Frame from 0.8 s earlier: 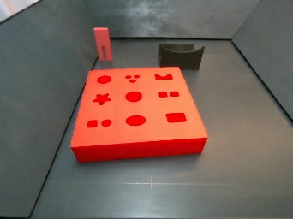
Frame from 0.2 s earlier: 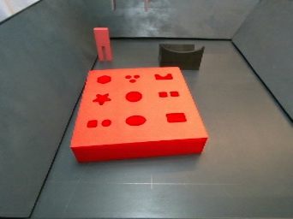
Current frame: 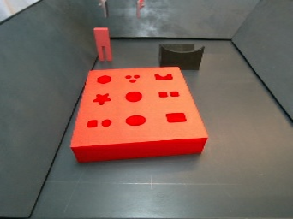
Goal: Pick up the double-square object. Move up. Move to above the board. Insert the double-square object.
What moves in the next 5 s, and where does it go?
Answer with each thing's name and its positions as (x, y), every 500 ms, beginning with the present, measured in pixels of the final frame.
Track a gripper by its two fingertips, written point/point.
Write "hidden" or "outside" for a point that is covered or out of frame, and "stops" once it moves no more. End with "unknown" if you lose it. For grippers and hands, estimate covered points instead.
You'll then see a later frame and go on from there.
red double-square peg: (103, 44) (103, 44) (100, 43) (103, 44) (103, 44) (102, 44) (101, 44) (102, 44) (101, 37) (97, 27) (93, 15)
gripper: (138, 17)/(111, 17) (123, 21)/(96, 22) (105, 40)/(78, 41) (109, 39)/(82, 41) (115, 38)/(88, 40) (107, 39)/(95, 39) (106, 39)/(94, 39) (107, 39)/(95, 40) (107, 32)/(94, 33) (104, 20)/(91, 21) (100, 6)/(85, 6)

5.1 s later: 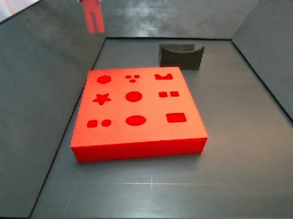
red double-square peg: (92, 12) (90, 0) (103, 0) (127, 0) (135, 0) (149, 12) (166, 27) (182, 47) (175, 65) (172, 75) (170, 87)
gripper: (99, 2)/(84, 2) outside outside outside outside outside (183, 12)/(160, 11) (196, 40)/(175, 39) (189, 58)/(169, 58) (185, 68)/(166, 68) (181, 89)/(164, 89)

